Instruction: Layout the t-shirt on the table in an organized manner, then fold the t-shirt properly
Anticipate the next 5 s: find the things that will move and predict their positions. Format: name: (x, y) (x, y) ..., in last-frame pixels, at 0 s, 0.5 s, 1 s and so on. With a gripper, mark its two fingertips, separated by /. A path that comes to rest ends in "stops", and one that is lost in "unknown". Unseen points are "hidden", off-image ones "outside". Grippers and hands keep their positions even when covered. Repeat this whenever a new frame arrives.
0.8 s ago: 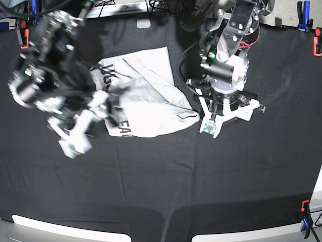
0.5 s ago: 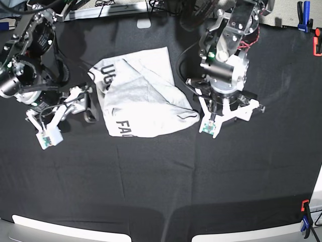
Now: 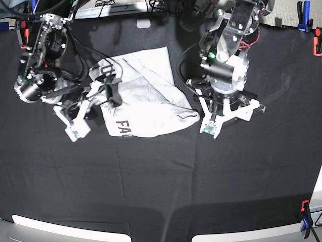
white printed t-shirt: (143, 95) (144, 95) (145, 93) (145, 93) (145, 93) (145, 93) (145, 93) (145, 93) (146, 95) (148, 99) (149, 103)
robot's left gripper: (235, 119)/(215, 112) (235, 119)/(215, 112) (235, 119)/(215, 112) (229, 117)/(208, 110) (186, 115)/(166, 102) (144, 90)/(127, 73) (131, 68)/(115, 52) (138, 68)/(124, 53) (153, 70)/(140, 56) (170, 91)/(157, 77) (183, 100)/(170, 86)
robot's right gripper: (117, 106)/(97, 116) (162, 76)/(145, 91) (199, 35)/(187, 57) (144, 117)/(122, 135) (81, 177)/(81, 177) (87, 188)/(62, 194) (90, 176)/(72, 175) (114, 154)/(97, 161) (118, 132)/(102, 140) (110, 118)/(93, 128) (114, 92)/(96, 104)

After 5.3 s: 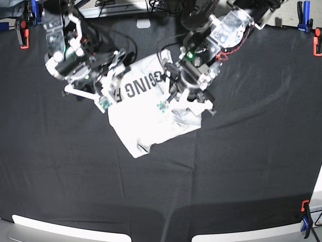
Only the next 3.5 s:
robot's left gripper: (191, 109)/(177, 95) (187, 128)/(172, 114) (204, 126)/(188, 114) (218, 110)/(201, 100) (269, 59)/(250, 51) outside outside outside
robot's right gripper: (119, 79)/(101, 92) (129, 76)/(110, 88) (115, 72)/(95, 85) (81, 43)/(60, 53) outside/(61, 4) outside outside outside

